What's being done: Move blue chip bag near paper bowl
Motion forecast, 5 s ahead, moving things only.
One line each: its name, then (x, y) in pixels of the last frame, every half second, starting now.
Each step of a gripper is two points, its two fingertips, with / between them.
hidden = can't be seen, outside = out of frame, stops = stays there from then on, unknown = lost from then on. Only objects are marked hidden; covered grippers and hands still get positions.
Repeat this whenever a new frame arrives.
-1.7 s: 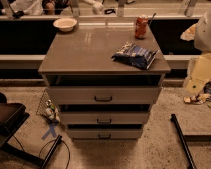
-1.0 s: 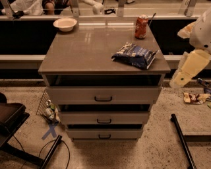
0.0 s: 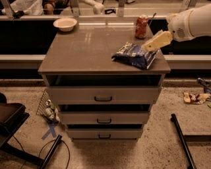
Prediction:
robot gripper with yellow fingers: (145, 50)/(142, 47) (136, 52)/(136, 46) (128, 54)/(130, 46) (123, 54)/(126, 46) (124, 50)/(126, 46) (125, 48)/(126, 46) (125, 48)/(126, 46) (125, 48)/(126, 46) (125, 48)/(126, 46) (125, 48)/(126, 46) (125, 46)/(126, 43)

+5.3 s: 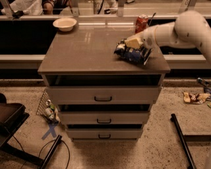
blue chip bag: (134, 51) (133, 49) (133, 49) (132, 47) (131, 39) (119, 31) (107, 22) (107, 16) (105, 16) (100, 15) (96, 15)
robot gripper with yellow fingers: (125, 43)/(126, 40) (124, 39)/(125, 37) (124, 40)/(125, 37) (123, 38)/(124, 35) (122, 31)/(123, 29) (110, 23)/(111, 20) (99, 13)/(100, 11) (98, 6)/(99, 4) (97, 6)/(98, 4) (92, 5)/(93, 4) (89, 6)/(90, 4)

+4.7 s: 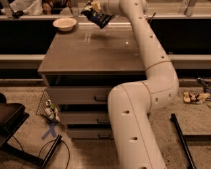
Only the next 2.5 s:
blue chip bag: (98, 15) (95, 15) (92, 15) (90, 16) (90, 17) (89, 22)
robot gripper with yellow fingers: (90, 5)/(92, 4) (88, 6)/(89, 4) (85, 7)/(86, 5) (83, 8)/(85, 6) (82, 8)/(84, 6) (81, 10)/(86, 6)

